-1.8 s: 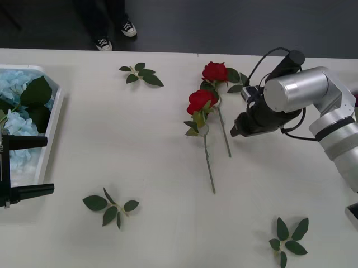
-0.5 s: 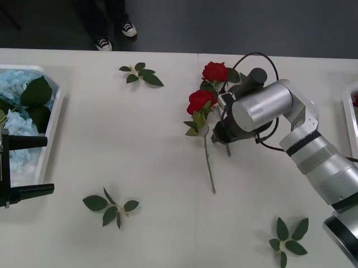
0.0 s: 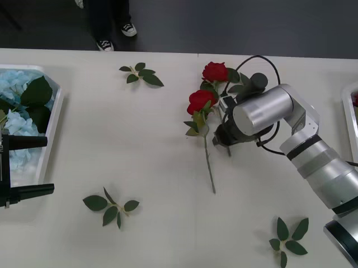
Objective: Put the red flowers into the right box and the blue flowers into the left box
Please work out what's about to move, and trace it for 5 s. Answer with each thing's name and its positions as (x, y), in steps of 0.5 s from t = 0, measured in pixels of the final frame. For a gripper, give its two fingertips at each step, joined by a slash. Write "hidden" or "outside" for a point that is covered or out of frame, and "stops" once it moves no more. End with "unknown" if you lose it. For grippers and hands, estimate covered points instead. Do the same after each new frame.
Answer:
red rose: (216, 96) (216, 96) (216, 96) (216, 96) (219, 95) (221, 94) (241, 87) (263, 76) (292, 52) (315, 33) hidden
robot's right gripper: (216, 141)/(241, 133) (219, 141)/(242, 133) (221, 140)/(242, 132) (224, 140)/(244, 133) (231, 137)/(239, 134) (236, 135)/(236, 135) (246, 129)/(246, 129) (269, 123)/(269, 123) (282, 100)/(282, 100) (309, 89)/(309, 89) outside

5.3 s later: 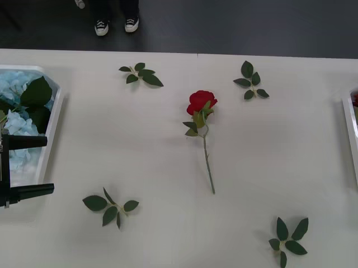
robot's right gripper: outside outside outside outside outside outside (296, 118)/(315, 113) (219, 99)/(237, 93) (196, 124)/(215, 124) (196, 137)/(215, 140) (189, 133)/(208, 137)

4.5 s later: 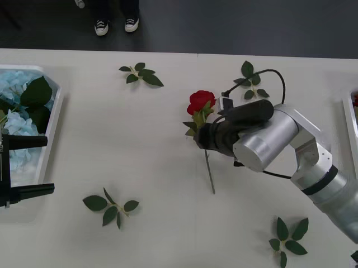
red rose: (201, 126) (206, 122) (211, 118) (215, 114) hidden hidden hidden hidden hidden hidden hidden
robot's right gripper: (196, 137)/(215, 140) (189, 133)/(208, 137) (199, 135)/(199, 135) (210, 121)/(210, 121) (271, 80)/(272, 80) outside outside outside outside outside outside

